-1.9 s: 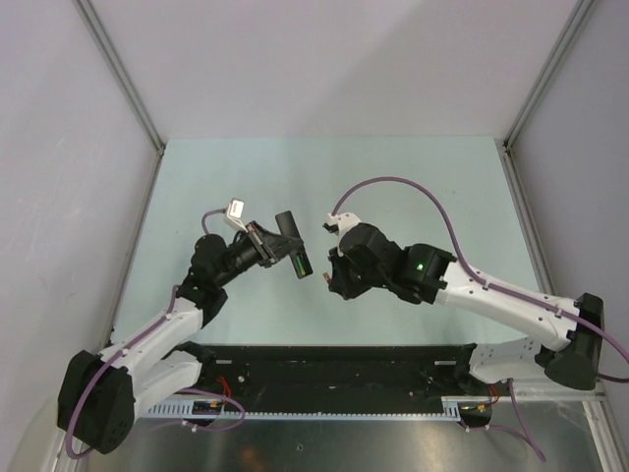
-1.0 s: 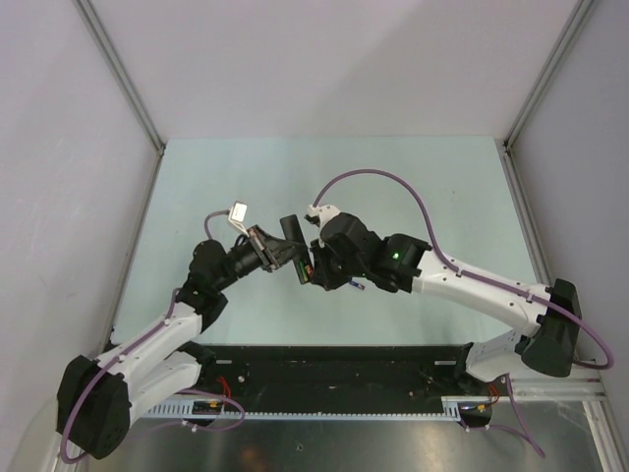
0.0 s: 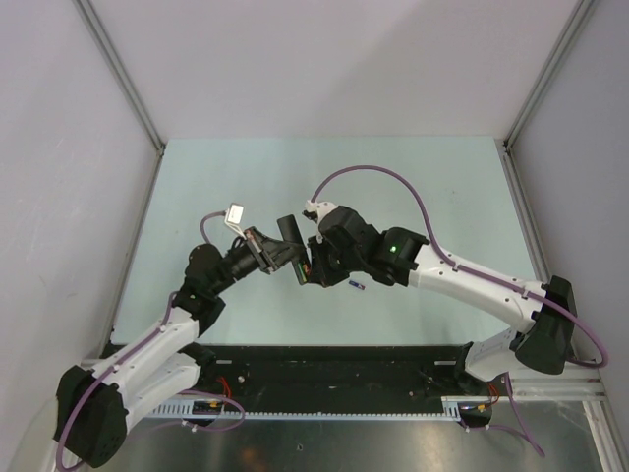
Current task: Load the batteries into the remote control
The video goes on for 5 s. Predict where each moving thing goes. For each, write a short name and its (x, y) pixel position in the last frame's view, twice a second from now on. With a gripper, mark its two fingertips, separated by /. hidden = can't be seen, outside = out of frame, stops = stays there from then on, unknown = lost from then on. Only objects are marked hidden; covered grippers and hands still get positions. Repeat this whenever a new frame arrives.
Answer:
black remote control: (295, 250) (294, 248) (298, 246) (299, 244) (299, 244) (301, 244) (303, 244) (306, 245) (308, 246) (312, 250) (315, 251)
red-orange battery: (307, 269) (306, 267) (311, 264) (312, 262) (313, 262) (315, 262) (317, 263) (319, 265) (320, 266) (321, 270) (322, 272)
robot's left gripper: (304, 245)/(304, 245) (302, 243)/(303, 243) (305, 240)/(306, 239) (307, 238)/(307, 238) (307, 238)/(307, 238) (308, 238)/(308, 238) (310, 238)/(310, 237) (312, 240)/(312, 239) (314, 239)/(314, 238) (319, 246)/(319, 245) (323, 244)/(323, 243)
robot's right gripper: (312, 276)/(312, 276) (312, 272)/(312, 272) (316, 266)/(316, 266) (318, 264)/(318, 264) (316, 265)/(320, 263) (316, 265)/(323, 262) (317, 262)/(329, 257) (314, 256)/(329, 251) (312, 247)/(330, 242) (323, 256)/(344, 245) (327, 286)/(346, 267)

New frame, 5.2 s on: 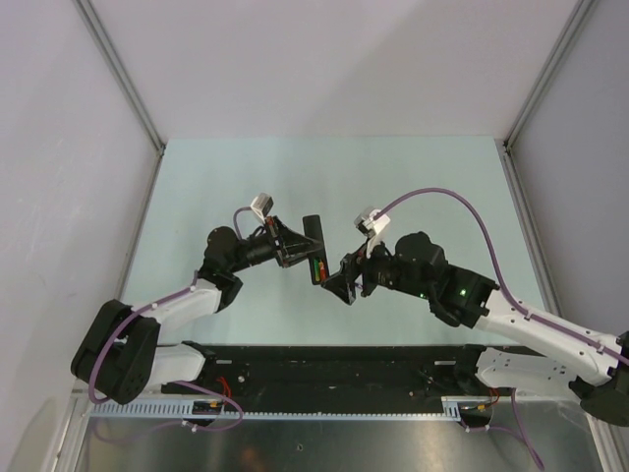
robot's right gripper: (322, 282)/(340, 263) (321, 280)/(339, 262) (321, 280)/(338, 263) (321, 280)/(338, 263) (322, 277)/(338, 262) (321, 276)/(334, 264) (321, 276)/(331, 266) (321, 274)/(330, 266) (321, 274)/(329, 268) (321, 265)/(327, 260) (320, 261)/(325, 257)

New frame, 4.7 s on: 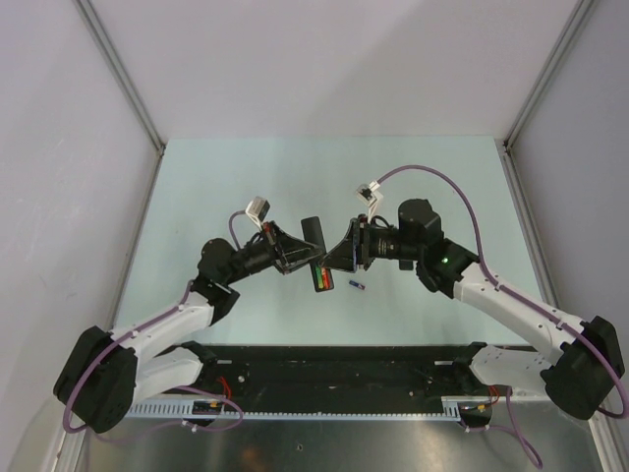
robot's right gripper: (320, 261)/(325, 257) (320, 262)/(326, 258) (320, 266)/(327, 261) (320, 262)/(330, 259) (317, 272)/(326, 270) (316, 277)/(323, 275) stops

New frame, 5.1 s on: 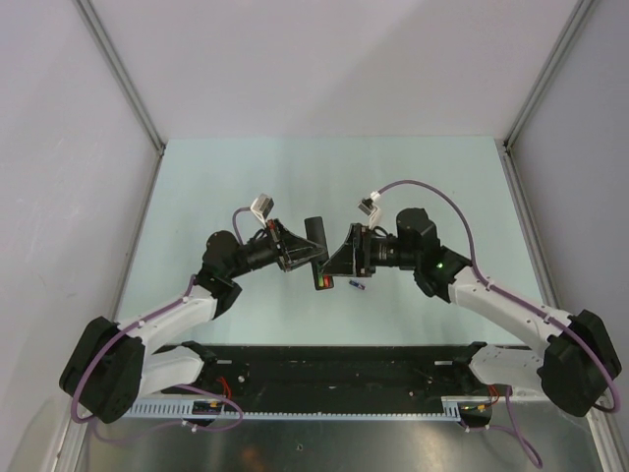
black remote control: (318, 253) (316, 255) (308, 259) (302, 262) (302, 263) (302, 263) (302, 263) (302, 263) (301, 263) (302, 261) (304, 255)
red-orange battery: (326, 277) (323, 276) (316, 281) (310, 284) (310, 284) (310, 284) (310, 284) (310, 284) (309, 286) (310, 283) (312, 276)
black battery cover: (406, 260) (406, 260) (406, 260) (406, 260) (406, 260) (406, 260) (406, 260) (406, 260) (406, 260) (383, 261) (358, 263)
robot's left gripper: (326, 248)/(326, 248) (323, 250)/(323, 249) (313, 253)/(313, 252) (309, 257)/(309, 256) (309, 257)/(309, 257) (308, 257)/(309, 257) (308, 257)/(309, 257) (308, 257)/(309, 257) (308, 258)/(308, 258) (308, 258)/(308, 258) (310, 249)/(310, 249)
robot's right gripper: (319, 270)/(328, 271) (357, 232)/(375, 234) (391, 260)/(416, 264) (397, 267)/(420, 269) (396, 267)/(415, 268) (395, 264)/(411, 265) (395, 264)/(410, 265) (394, 263)/(410, 265) (394, 263)/(407, 265) (393, 265)/(406, 266) (360, 276)/(371, 270)

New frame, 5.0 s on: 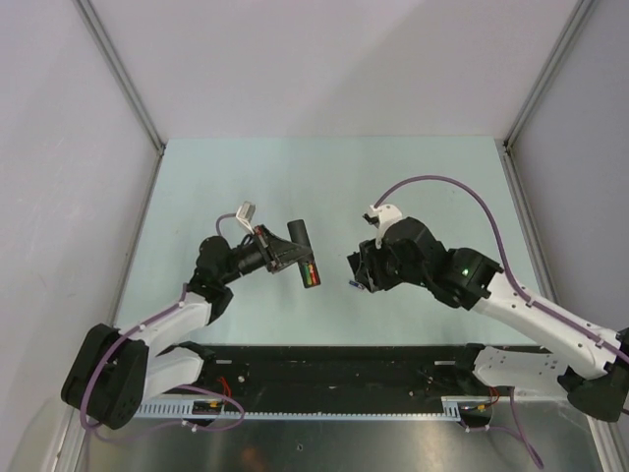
black remote control: (304, 254) (306, 251) (308, 248) (308, 248) (307, 247) (305, 246) (304, 244) (303, 243) (305, 245) (304, 243) (296, 234)
red-orange battery: (313, 274) hidden hidden hidden hidden hidden hidden hidden (317, 263) (317, 261) (310, 251)
black battery cover: (356, 264) (338, 269) (321, 275) (317, 275) (317, 273) (316, 269) (315, 267) (315, 266) (321, 271) (324, 277) (321, 289)
robot's left gripper: (310, 249)/(310, 248) (314, 242)/(314, 242) (313, 241)/(314, 241) (313, 240)/(313, 240) (313, 242)/(313, 242) (312, 240)/(313, 239) (310, 236)/(310, 236) (311, 237)/(311, 237) (313, 239)/(313, 239) (314, 240)/(314, 240) (312, 234)/(312, 234)
robot's right gripper: (358, 277)/(370, 271) (339, 294)/(350, 286) (323, 291)/(335, 283) (319, 286)/(330, 278) (320, 284)/(331, 276) (316, 280)/(328, 273) (315, 276)/(327, 270) (317, 278)/(328, 272) (328, 276)/(328, 276) (335, 270)/(335, 270) (347, 256)/(347, 256)

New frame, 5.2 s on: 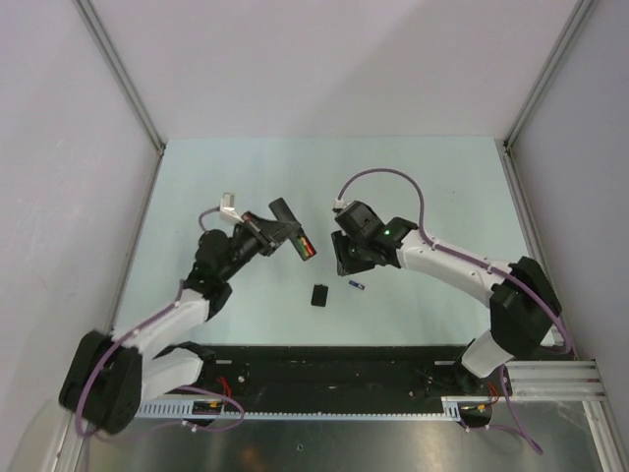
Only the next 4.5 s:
black remote control: (292, 229) (279, 237) (275, 246) (274, 250) (271, 251) (268, 252) (277, 248) (293, 243) (313, 234) (326, 229)
red-orange battery: (307, 246) (294, 255) (290, 264) (288, 268) (284, 270) (281, 270) (290, 267) (304, 262) (323, 253) hidden
black battery cover: (319, 295) (319, 295) (319, 295) (319, 295) (321, 296) (323, 297) (331, 299) (347, 285) (349, 263) (346, 248)
robot's left gripper: (297, 223)/(298, 223) (284, 232)/(285, 231) (281, 240)/(281, 240) (279, 243)/(280, 243) (277, 245)/(278, 245) (274, 245)/(275, 245) (280, 248)/(281, 248) (298, 239)/(299, 238) (320, 229)/(320, 228) (334, 223)/(334, 222)
robot's right gripper: (340, 272)/(350, 269) (314, 290)/(339, 290) (311, 288)/(333, 290) (312, 290)/(334, 293) (314, 294)/(334, 296) (318, 297)/(331, 298) (327, 299)/(340, 299) (340, 282)/(354, 278) (344, 261)/(358, 257) (339, 245)/(353, 241)

